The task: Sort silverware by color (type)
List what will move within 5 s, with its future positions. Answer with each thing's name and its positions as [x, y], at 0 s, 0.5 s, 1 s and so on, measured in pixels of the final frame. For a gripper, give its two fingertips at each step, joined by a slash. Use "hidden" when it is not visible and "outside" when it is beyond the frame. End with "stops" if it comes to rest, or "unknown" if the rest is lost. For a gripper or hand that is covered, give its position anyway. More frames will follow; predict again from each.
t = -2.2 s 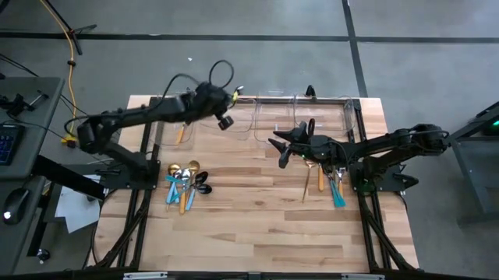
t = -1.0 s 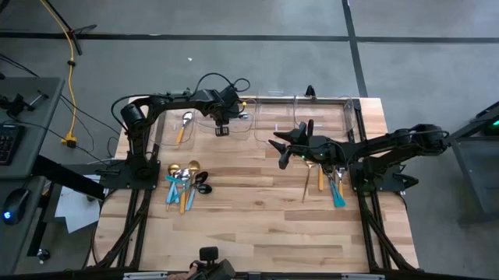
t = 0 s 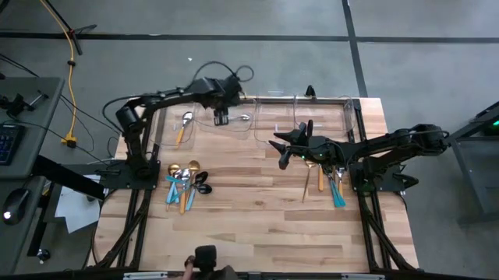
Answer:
robot's left gripper: [221, 102]/[222, 109] [233, 118]/[232, 126] [222, 145]/[222, 154] stops
robot's right gripper: [270, 140]/[274, 134] [269, 142]/[273, 136] [266, 144]/[269, 137] [265, 148]/[268, 140] [266, 149]/[268, 142] [266, 149]/[268, 142] [270, 147]/[274, 142] [294, 151]/[300, 148] [300, 167]/[307, 165] [307, 169]/[314, 168] [305, 171]/[312, 170]

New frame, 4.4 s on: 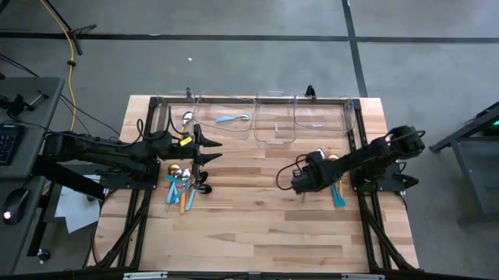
gold spoon: [307, 179] [307, 179] [307, 179] [307, 179] [299, 169] [264, 151] [270, 149] [275, 143] hidden hidden [322, 115]
robot's left gripper: [222, 145]/[223, 154] [222, 145]/[223, 154] [222, 145]/[223, 154] [222, 145]/[223, 154] [222, 145]/[222, 153] [222, 143]/[222, 151] [233, 146]/[233, 155] stops
robot's right gripper: [309, 169]/[316, 168] [305, 171]/[312, 170] [308, 170]/[309, 170] [313, 175]/[313, 175] [296, 163]/[296, 162] [263, 148]/[263, 148] [270, 145]/[270, 145] [272, 138]/[272, 138] [302, 95]/[302, 95] [316, 106]/[316, 106] [315, 115]/[315, 115]

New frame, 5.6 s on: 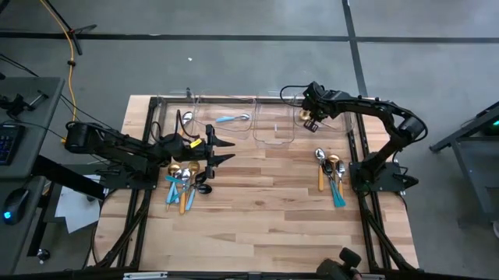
robot's left gripper: [235, 145]/[236, 154] [235, 145]/[236, 154] [236, 145]/[236, 154] [236, 146]/[236, 155] [236, 149]/[236, 158] [234, 149]/[234, 158] [234, 149]/[234, 157] [235, 149]/[234, 158] [228, 168]/[228, 176] [188, 179]/[192, 185] [186, 185]/[190, 191]
robot's right gripper: [315, 115]/[316, 115] [317, 109]/[320, 105] [290, 135]/[291, 131] [282, 150]/[282, 144] [271, 151]/[272, 145] stops

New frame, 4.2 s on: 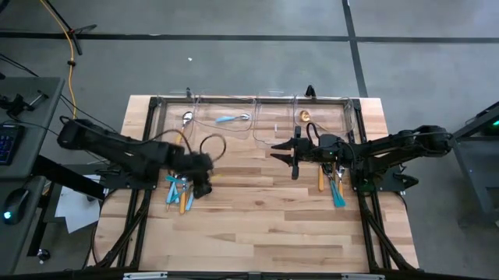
robot's left gripper: [208, 178]/[210, 185] [189, 182]/[193, 188] [187, 183]/[191, 190] [189, 179]/[192, 186] [186, 183]/[188, 187] [184, 183]/[186, 187] [186, 184]/[186, 184] [189, 184]/[189, 184] [185, 184]/[187, 186] stops

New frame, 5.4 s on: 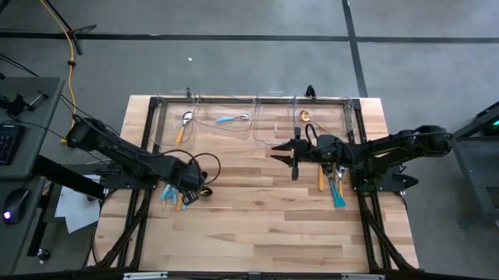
black spoon with teal handle: [189, 183] [216, 168] [234, 152] [238, 148] [246, 148] [250, 151] [250, 152] [250, 152] [251, 152] [252, 152] [258, 147]
robot's left gripper: [187, 184]/[187, 184] [222, 169]/[222, 169] [236, 153]/[236, 153] [237, 150]/[237, 150] [247, 149]/[247, 149] [253, 150]/[253, 150] [253, 151]/[253, 151] [253, 150]/[253, 150] [254, 151]/[254, 151] [254, 151]/[254, 152] [250, 147]/[251, 152]
robot's right gripper: [271, 155]/[271, 149] [271, 155]/[271, 149] [270, 152]/[271, 147] [270, 152]/[271, 146] [264, 152]/[265, 146] [252, 153]/[253, 147] [249, 158]/[249, 153] [249, 157]/[249, 152] [248, 157]/[248, 153] [248, 155]/[248, 155] [253, 151]/[253, 151]

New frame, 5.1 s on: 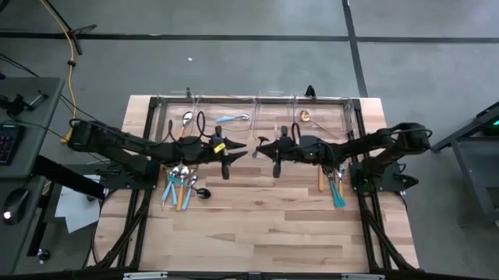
black spoon with teal handle: [260, 146] [277, 136] [267, 113] [271, 112] [274, 118] [276, 122] stops
robot's left gripper: [247, 146]/[248, 152] [226, 138]/[227, 144] [226, 138]/[227, 144] [226, 138]/[227, 144] [226, 138]/[227, 144] [226, 138]/[227, 144] [226, 138]/[227, 144] [226, 139]/[227, 146] [228, 148]/[228, 154] stops
robot's right gripper: [257, 148]/[257, 148] [273, 138]/[273, 138] [272, 109]/[272, 109] [273, 120]/[273, 120] [276, 124]/[276, 124] [277, 126]/[277, 126] [278, 124]/[281, 122] [275, 125]/[278, 121] [269, 150]/[270, 144] stops

